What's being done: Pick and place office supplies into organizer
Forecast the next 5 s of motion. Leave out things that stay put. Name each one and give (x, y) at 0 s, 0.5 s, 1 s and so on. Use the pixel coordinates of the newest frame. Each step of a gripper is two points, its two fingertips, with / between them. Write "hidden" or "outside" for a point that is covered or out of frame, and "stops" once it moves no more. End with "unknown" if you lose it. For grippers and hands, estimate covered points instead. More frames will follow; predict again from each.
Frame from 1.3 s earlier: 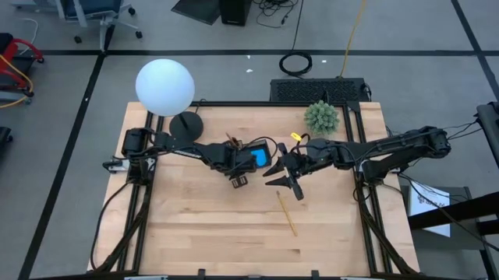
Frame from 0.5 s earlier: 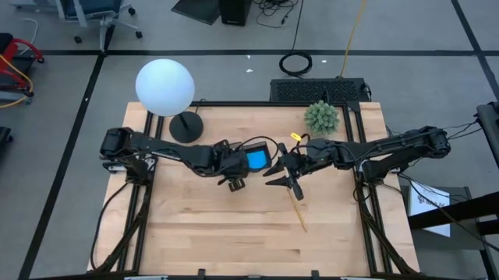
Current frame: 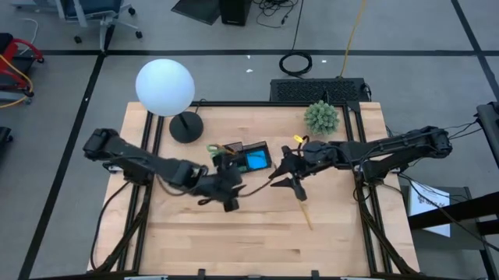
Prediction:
yellow wooden pencil: (302, 208) (308, 206) (313, 204) (318, 202) (324, 201) (329, 200) (334, 198) (340, 196) (345, 195) (349, 193) (351, 192)
robot's left gripper: (243, 173)/(246, 184) (236, 181)/(239, 193) (231, 187)/(233, 200) (229, 182)/(231, 196) stops
robot's right gripper: (271, 185)/(269, 179) (270, 186)/(270, 179) (270, 186)/(270, 179) (270, 180)/(271, 175) (281, 179)/(285, 173) (315, 180)/(320, 177) (319, 187)/(324, 184) (331, 187)/(336, 186) (331, 188)/(336, 186) (335, 186)/(341, 183) (347, 183)/(352, 180)

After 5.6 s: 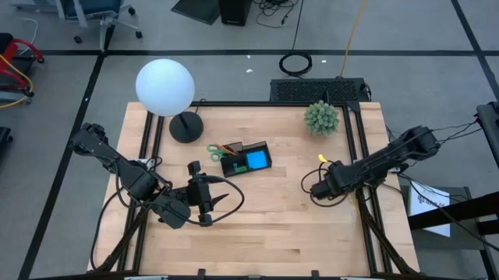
robot's right gripper: (347, 185)/(353, 182) (338, 181)/(343, 178) (342, 174)/(346, 170) (342, 177)/(346, 173) (339, 179)/(343, 175) (337, 178)/(342, 175) (340, 175)/(343, 171) (341, 173)/(344, 168) (344, 172)/(346, 167) (352, 174)/(354, 169) (352, 178)/(355, 173)

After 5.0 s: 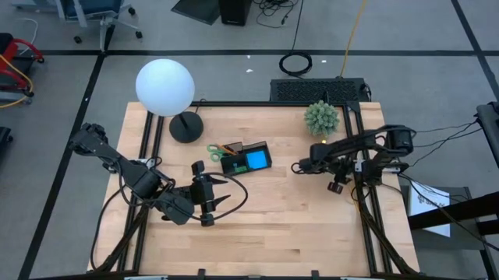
yellow wooden pencil: (352, 192) (352, 192) (352, 192) (352, 192) (353, 192) (354, 193) (354, 194) (355, 194) (351, 197) (337, 209) (327, 222)
robot's right gripper: (352, 178)/(355, 173) (340, 182)/(343, 177) (345, 184)/(348, 180) (346, 184)/(350, 179) (345, 180)/(350, 177) (345, 176)/(350, 174) (347, 175)/(353, 173) (346, 179)/(351, 176) (335, 183)/(339, 180) (307, 195)/(310, 192) (300, 186)/(303, 183)

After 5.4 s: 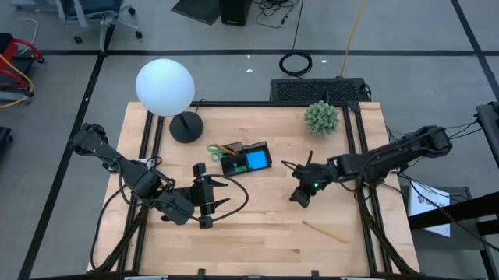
yellow wooden pencil: (326, 232) (322, 242) (320, 249) (318, 254) (318, 254) (318, 254) hidden hidden hidden hidden hidden
robot's right gripper: (289, 200)/(291, 196) (282, 210)/(282, 207) (285, 218)/(285, 214) (290, 225)/(289, 221) (297, 219)/(298, 213) (301, 231)/(303, 224) (309, 246)/(311, 239) (311, 257)/(312, 250) (313, 253)/(314, 246) (312, 254)/(313, 247) (307, 254)/(309, 248)

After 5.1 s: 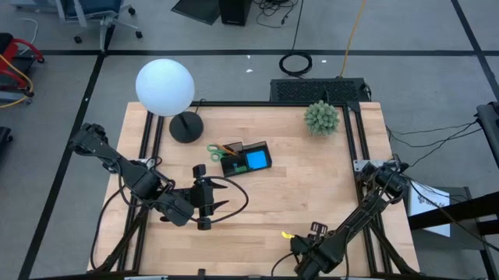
yellow wooden pencil: hidden hidden hidden hidden hidden hidden hidden hidden (240, 181) (237, 166) (239, 154)
robot's left gripper: (228, 187)/(229, 200) (228, 187)/(229, 200) (228, 187)/(229, 200) (228, 188)/(229, 201) (221, 191)/(221, 205) (215, 190)/(216, 204) (207, 185)/(209, 198) (203, 182)/(206, 195) (197, 167)/(202, 179) (198, 156)/(205, 167) (198, 144)/(206, 154)
robot's right gripper: (308, 252)/(309, 246) (311, 252)/(313, 246) (311, 249)/(312, 247) (311, 247)/(311, 246) (304, 240)/(305, 239) (290, 222)/(290, 222) (272, 210)/(272, 209) (250, 194)/(250, 194) (239, 181)/(239, 181) (238, 166)/(238, 166) (239, 154)/(239, 154)

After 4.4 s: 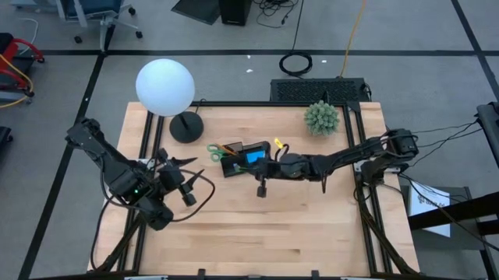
yellow wooden pencil: (237, 169) (239, 156) (239, 145) (238, 146) (237, 146) (236, 145) (235, 147) (227, 152) stops
robot's left gripper: (198, 159)/(205, 170) (198, 147)/(206, 157) (198, 137)/(206, 146) (199, 139)/(207, 148) (199, 139)/(207, 148) (199, 139)/(207, 148) (199, 140)/(207, 149) (200, 141)/(208, 150) (199, 145)/(206, 155) (207, 152)/(214, 162) (228, 152)/(231, 164)
robot's right gripper: (239, 167)/(239, 167) (239, 155)/(239, 154) (240, 141)/(240, 141) (239, 142)/(239, 142) (237, 143)/(237, 143) (238, 140)/(238, 140) (237, 142)/(238, 138) (237, 143)/(238, 135) (240, 140)/(241, 132) (249, 141)/(250, 134) (248, 155)/(248, 147)

